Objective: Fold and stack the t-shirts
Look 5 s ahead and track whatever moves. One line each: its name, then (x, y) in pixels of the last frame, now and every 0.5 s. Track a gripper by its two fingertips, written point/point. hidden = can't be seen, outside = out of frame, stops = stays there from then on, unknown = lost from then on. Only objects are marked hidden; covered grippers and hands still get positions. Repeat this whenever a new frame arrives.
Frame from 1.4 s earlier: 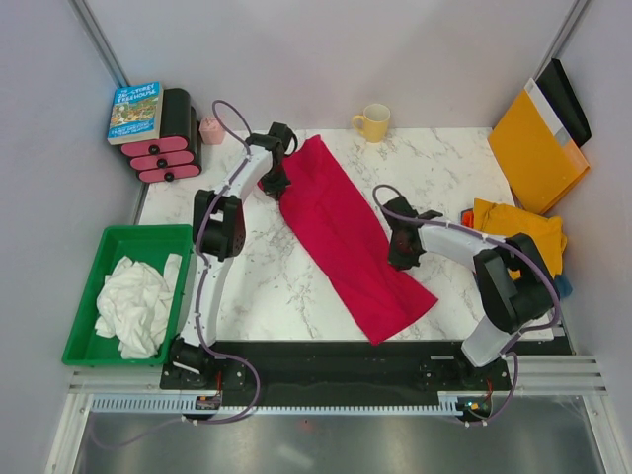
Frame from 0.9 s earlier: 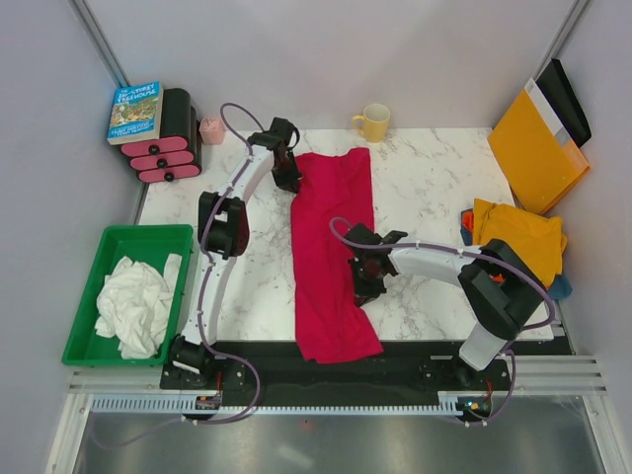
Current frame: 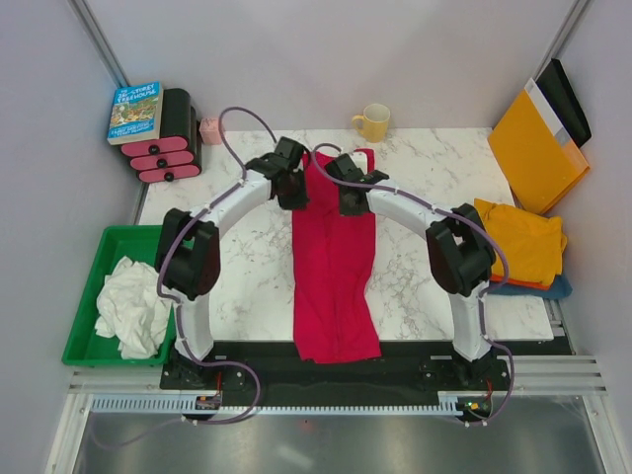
red t-shirt: (335, 255) (337, 246) (339, 237) (335, 230) stops
robot's left gripper: (304, 208)/(304, 208) (310, 227)/(310, 227) (314, 206)/(314, 206) (302, 196)/(303, 196) (301, 202)/(303, 202) (287, 308)/(296, 308) (293, 308)/(305, 307) (300, 316)/(308, 316) (307, 319)/(307, 319) stops
robot's right gripper: (354, 211)/(354, 211) (354, 218)/(354, 218) (351, 196)/(351, 196) (345, 189)/(345, 189) (376, 194)/(386, 196) (386, 261)/(399, 260) (387, 270)/(400, 270) (388, 272)/(401, 271) (388, 297)/(404, 297) (376, 305)/(391, 305) (373, 314)/(386, 314)

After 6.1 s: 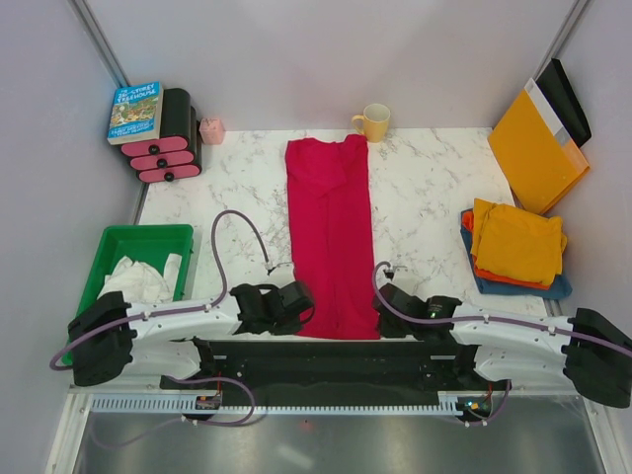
red t-shirt: (331, 237) (330, 222) (329, 210) (328, 205) (328, 202) (328, 200) (328, 206) (329, 223) (330, 242) stops
robot's left gripper: (297, 326)/(297, 326) (294, 307)/(294, 307) (280, 259)/(280, 259) (286, 223)/(286, 223) (298, 200)/(298, 200) (288, 200)/(305, 199) (302, 231)/(306, 231) (298, 260)/(302, 260) (293, 312)/(297, 312) (291, 297)/(303, 297) (291, 292)/(303, 293)
robot's right gripper: (378, 328)/(378, 328) (360, 302)/(360, 302) (371, 251)/(371, 251) (369, 228)/(369, 228) (366, 203)/(366, 203) (348, 201)/(376, 204) (364, 232)/(364, 232) (360, 252)/(360, 252) (369, 301)/(369, 301) (359, 282)/(359, 282) (351, 264)/(351, 264)

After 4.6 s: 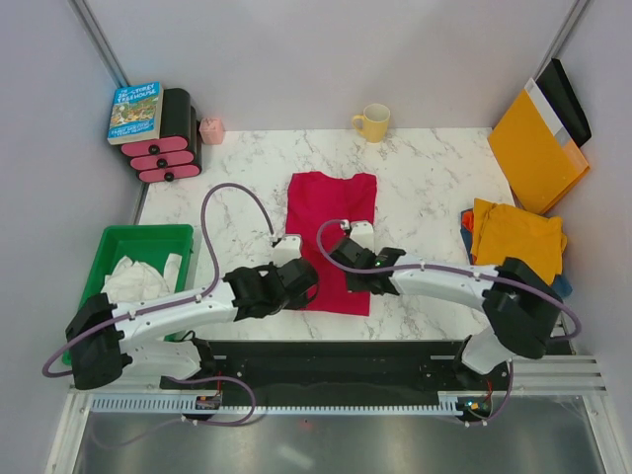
robot's left gripper: (292, 294)/(305, 294) (291, 293)/(303, 293) (293, 294)/(305, 295) (264, 293)/(284, 292) (275, 297)/(290, 296) (285, 297)/(290, 297) (285, 298)/(292, 297) (286, 300)/(292, 299) (277, 307)/(291, 306) stops
robot's right gripper: (356, 281)/(356, 281) (352, 260)/(352, 260) (353, 232)/(353, 232) (361, 256)/(383, 255) (363, 278)/(386, 277) (368, 291)/(390, 291) (364, 304)/(387, 305) (370, 309)/(373, 309) stops

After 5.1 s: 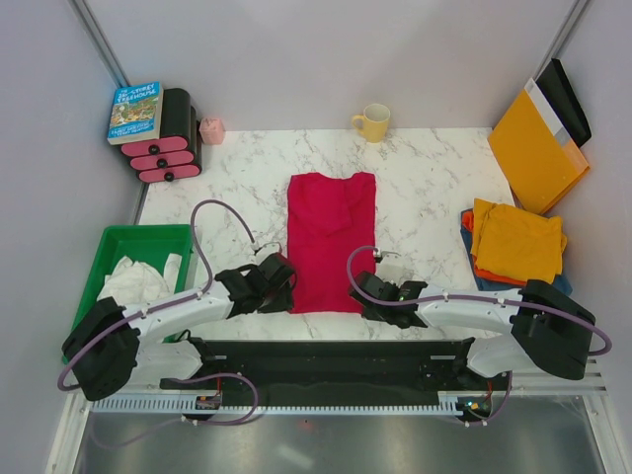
red t-shirt: (330, 244) (330, 244) (328, 246) (327, 247) (325, 250) (323, 254) (323, 243) (324, 226) (322, 217) stops
robot's left gripper: (278, 305)/(292, 303) (282, 312)/(291, 311) (280, 308)/(293, 307) (292, 305)/(292, 305) (292, 317)/(292, 317) (290, 318)/(290, 318) (295, 265)/(295, 265) (289, 206)/(289, 206) (289, 182)/(289, 182) (277, 183)/(292, 180) (303, 193)/(310, 191)
robot's right gripper: (368, 309)/(368, 309) (368, 308)/(368, 308) (368, 309)/(368, 309) (370, 310)/(370, 310) (372, 311)/(372, 311) (373, 321)/(373, 321) (368, 264)/(368, 264) (371, 193)/(371, 193) (361, 180)/(361, 180) (350, 175)/(368, 178) (351, 196)/(351, 196)

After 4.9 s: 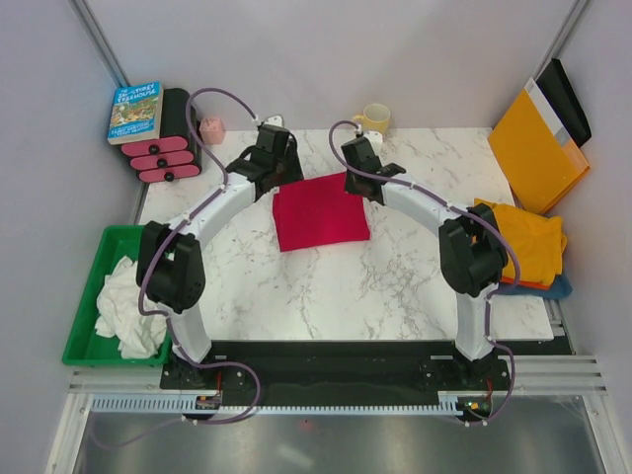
red t-shirt: (320, 212) (319, 223) (321, 248) (328, 262) (331, 268) stops
robot's left gripper: (288, 176)/(301, 174) (307, 228)/(312, 227) (302, 266)/(307, 265) (293, 281)/(312, 280) (282, 264)/(310, 262) (280, 276)/(308, 280) (281, 276)/(309, 281) (287, 281)/(316, 288) (327, 262)/(358, 263) (321, 260)/(353, 257) (309, 269)/(342, 267)
robot's right gripper: (355, 185)/(355, 185) (350, 217)/(350, 217) (356, 256)/(356, 256) (367, 264)/(370, 264) (439, 196)/(475, 210) (433, 228)/(466, 231) (435, 228)/(468, 232) (434, 227)/(466, 230) (433, 227)/(466, 230) (434, 225)/(466, 230) (415, 199)/(446, 195)

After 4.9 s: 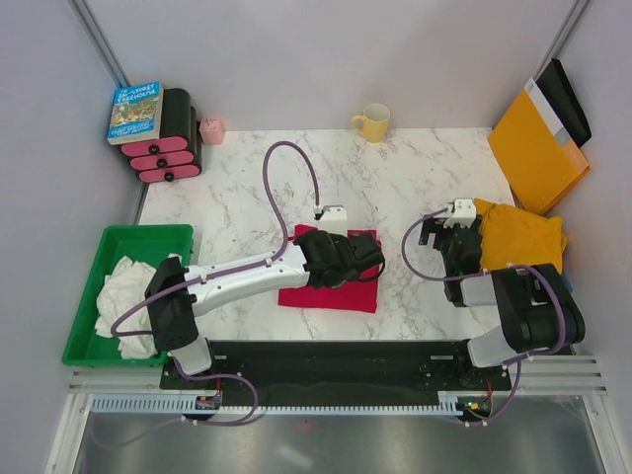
red t-shirt: (331, 268) (331, 268) (331, 268) (335, 266) (347, 261) (356, 257) (360, 256) (364, 256) (382, 244) (421, 229) (466, 222)
robot's left gripper: (313, 270)/(345, 269) (299, 255)/(330, 252) (321, 258)/(337, 257) (333, 270)/(333, 270) (355, 258)/(355, 258) (355, 256)/(355, 256) (354, 255)/(354, 255) (346, 253)/(361, 251) (323, 243)/(346, 239) (316, 271)/(339, 269) (315, 282)/(338, 280)
robot's right gripper: (425, 221)/(456, 220) (404, 196)/(431, 183) (409, 244)/(410, 243) (383, 263)/(405, 251) (383, 262)/(405, 253) (381, 259)/(404, 254) (382, 251)/(389, 251) (389, 255)/(389, 255) (409, 228)/(409, 228) (440, 214)/(440, 214) (477, 202)/(477, 202)

